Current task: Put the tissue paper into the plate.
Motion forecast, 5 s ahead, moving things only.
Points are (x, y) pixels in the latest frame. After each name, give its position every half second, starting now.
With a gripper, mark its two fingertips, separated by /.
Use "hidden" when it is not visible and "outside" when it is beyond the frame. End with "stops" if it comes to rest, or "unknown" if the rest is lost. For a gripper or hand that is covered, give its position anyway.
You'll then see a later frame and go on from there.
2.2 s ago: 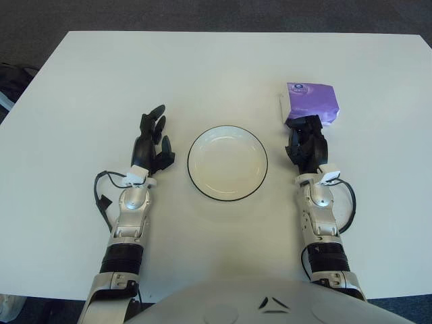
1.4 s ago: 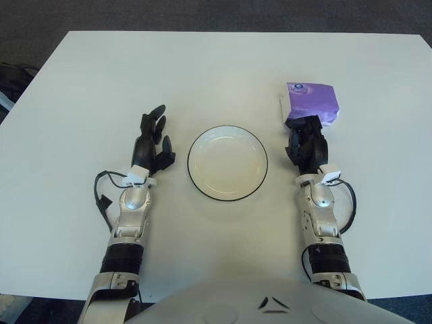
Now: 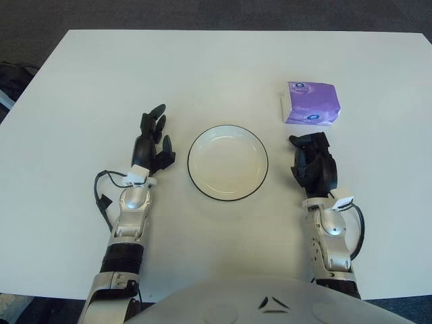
left gripper: (167, 136)/(165, 105) (167, 135)/(165, 105) (167, 134)/(165, 104) (167, 134)/(165, 103) (167, 132)/(164, 102) (166, 129)/(164, 98) stops
right gripper: (298, 148)/(290, 138) (308, 135)/(304, 120) (319, 121)/(319, 102) (329, 108)/(334, 84) (325, 95)/(342, 65) (321, 88)/(340, 42) (321, 92)/(334, 29) (317, 99)/(321, 35) (309, 105)/(306, 46) (308, 109)/(300, 53) (308, 114)/(296, 61)

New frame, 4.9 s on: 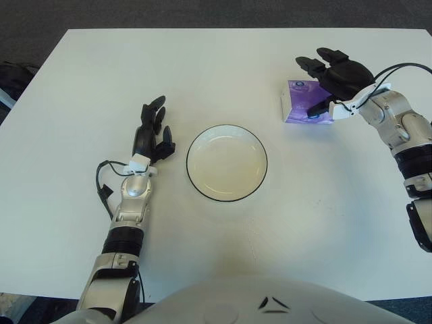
purple tissue pack: (311, 103) (311, 103) (311, 103) (310, 103) (309, 101) (308, 99) (308, 96) stops
right gripper: (308, 113)/(296, 59) (311, 119)/(296, 66) (311, 122)/(293, 71) (309, 124)/(291, 74) (306, 126)/(290, 76) (304, 124)/(289, 74) (301, 121)/(290, 71) (300, 119)/(293, 69) (297, 115)/(295, 72) (294, 112)/(297, 76) (294, 112)/(297, 78)

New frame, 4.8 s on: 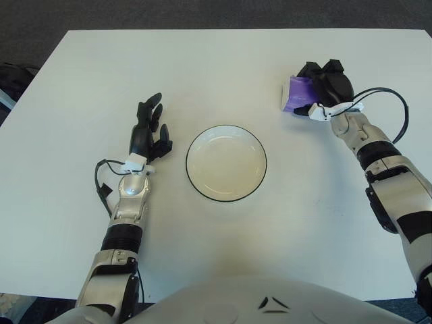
purple tissue pack: (310, 93) (309, 96) (309, 85) (307, 66) (298, 56) (268, 64) (248, 110) (237, 132) (232, 146) (232, 146) (227, 144)
right gripper: (294, 111)/(297, 77) (294, 113)/(297, 79) (293, 104)/(296, 68) (290, 90)/(292, 49) (282, 84)/(284, 38) (260, 95)/(256, 44) (251, 135)/(233, 91) (247, 157)/(220, 118) (246, 170)/(212, 136) (246, 171)/(211, 138) (242, 169)/(208, 135)

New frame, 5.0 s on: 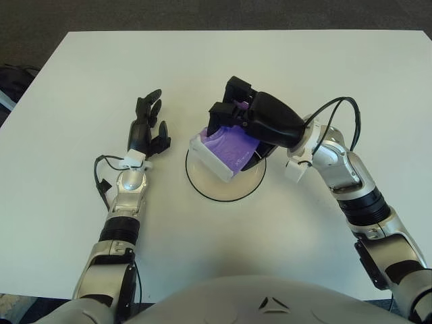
purple tissue pack: (227, 144) (225, 151) (224, 157) stops
right gripper: (242, 169)/(208, 135) (239, 166)/(199, 120) (237, 163)/(192, 106) (238, 162)/(194, 104) (241, 161)/(195, 103) (242, 137)/(210, 72) (250, 102)/(239, 29) (261, 85)/(274, 24) (273, 85)/(289, 34) (278, 96)/(292, 51) (282, 108)/(292, 69)

